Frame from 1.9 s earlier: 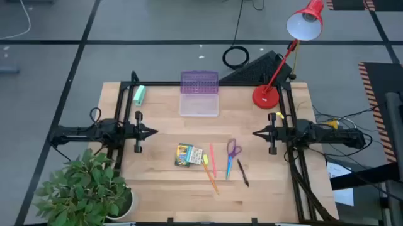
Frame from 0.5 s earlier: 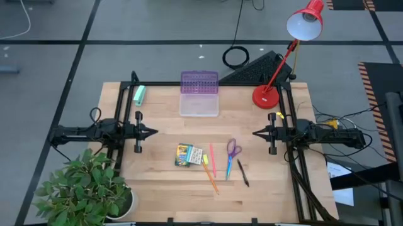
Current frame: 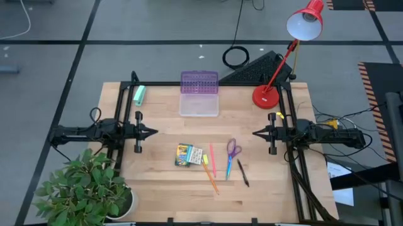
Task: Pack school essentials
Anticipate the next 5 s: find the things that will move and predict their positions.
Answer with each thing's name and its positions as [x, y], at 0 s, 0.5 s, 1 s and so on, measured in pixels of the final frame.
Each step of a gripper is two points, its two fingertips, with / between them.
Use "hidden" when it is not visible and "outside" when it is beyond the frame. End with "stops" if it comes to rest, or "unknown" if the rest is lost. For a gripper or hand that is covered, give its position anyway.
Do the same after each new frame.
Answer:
robot's left gripper: [158, 132]/[158, 132] [158, 132]/[158, 132] [158, 132]/[158, 132] [158, 132]/[158, 132] [158, 132]/[158, 132] [158, 132]/[158, 132] [158, 132]/[158, 132] [158, 132]/[158, 132] [158, 131]/[158, 131] [157, 127]/[157, 128] [162, 121]/[162, 121]
robot's right gripper: [251, 135]/[251, 135] [251, 135]/[251, 135] [251, 135]/[251, 135] [251, 135]/[251, 135] [251, 135]/[251, 135] [255, 131]/[255, 131] [258, 120]/[258, 120] [255, 110]/[255, 110] [251, 115]/[251, 115] [243, 120]/[243, 120] [241, 126]/[241, 126]

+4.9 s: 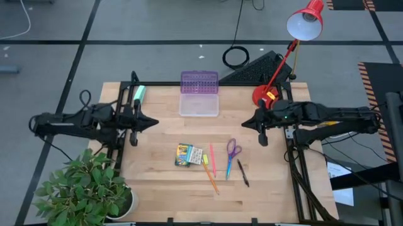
robot's left gripper: [160, 122]/[160, 122] [169, 119]/[169, 119] [187, 139]/[187, 139] [193, 146]/[193, 146] [194, 145]/[194, 145] [194, 142]/[194, 143] [193, 138]/[194, 143] [195, 139]/[196, 145] stops
robot's right gripper: [241, 125]/[241, 125] [241, 128]/[241, 128] [241, 134]/[241, 134] [240, 151]/[240, 151] [232, 152]/[232, 152] [230, 154]/[230, 154] [230, 152]/[230, 152] [233, 165]/[234, 158] [240, 174]/[241, 166] [237, 173]/[240, 166] [237, 171]/[241, 164]

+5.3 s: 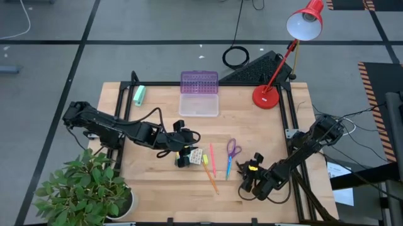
black pen: [243, 173] [246, 171] [249, 169] [249, 155] [243, 136] [241, 133] [240, 136] stops
robot's left gripper: [197, 141]/[198, 147] [197, 141]/[198, 147] [201, 140]/[201, 146] [206, 138]/[207, 145] [214, 130]/[216, 143] [221, 127]/[224, 138] [227, 129]/[229, 141] [227, 131]/[229, 142] [228, 135]/[229, 141] stops
robot's right gripper: [238, 169]/[241, 164] [241, 167]/[241, 166] [243, 166]/[243, 165] [241, 154]/[241, 152] [234, 133]/[235, 131] [234, 133]/[234, 131] [234, 135]/[234, 133] [231, 138]/[231, 136] stops

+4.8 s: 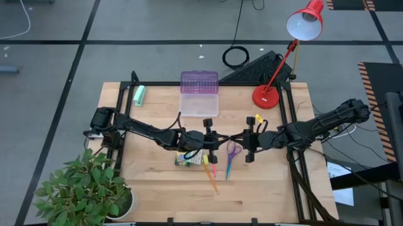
black pen: [238, 137] [238, 137] [238, 137] [238, 137] [238, 137] [235, 133] [229, 122] [214, 100] [210, 91] [207, 90] [203, 93]
robot's left gripper: [229, 137]/[229, 139] [229, 137]/[229, 140] [229, 137]/[230, 140] [229, 136]/[230, 141] [229, 136]/[230, 138] [230, 138]/[230, 140] [222, 123]/[222, 126] [204, 97]/[205, 100] [200, 83]/[201, 85] [202, 90]/[203, 92] [198, 94]/[199, 95]
robot's right gripper: [231, 138]/[231, 137] [231, 138]/[231, 136] [231, 138]/[231, 136] [231, 138]/[231, 136] [231, 139]/[231, 136] [234, 140]/[235, 129] [246, 139]/[246, 127] [248, 139]/[248, 128] [245, 140]/[246, 129] stops

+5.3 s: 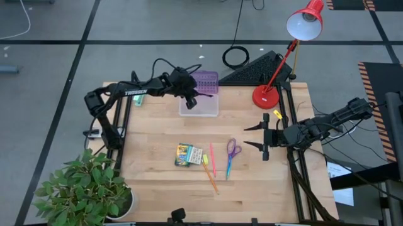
robot's left gripper: [198, 94]/[198, 96] [196, 97]/[197, 98] [197, 96]/[197, 97] [197, 95]/[198, 97] [193, 94]/[194, 98] [194, 90]/[196, 94] [198, 113]/[200, 119] [205, 142]/[207, 147] [216, 157]/[219, 167] [215, 160]/[219, 168] [213, 155]/[219, 165]

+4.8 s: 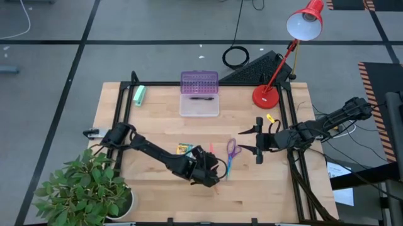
orange pencil: [210, 178] [210, 178] [208, 178] [205, 179] [204, 180] [201, 179] [189, 174] stops
robot's left gripper: [213, 156]/[218, 165] [213, 155]/[219, 165] [213, 155]/[217, 162] [215, 156]/[216, 159] [212, 156]/[215, 162] [214, 160]/[215, 162] [215, 159]/[216, 160] [217, 155]/[218, 156] [213, 161]/[214, 163] stops

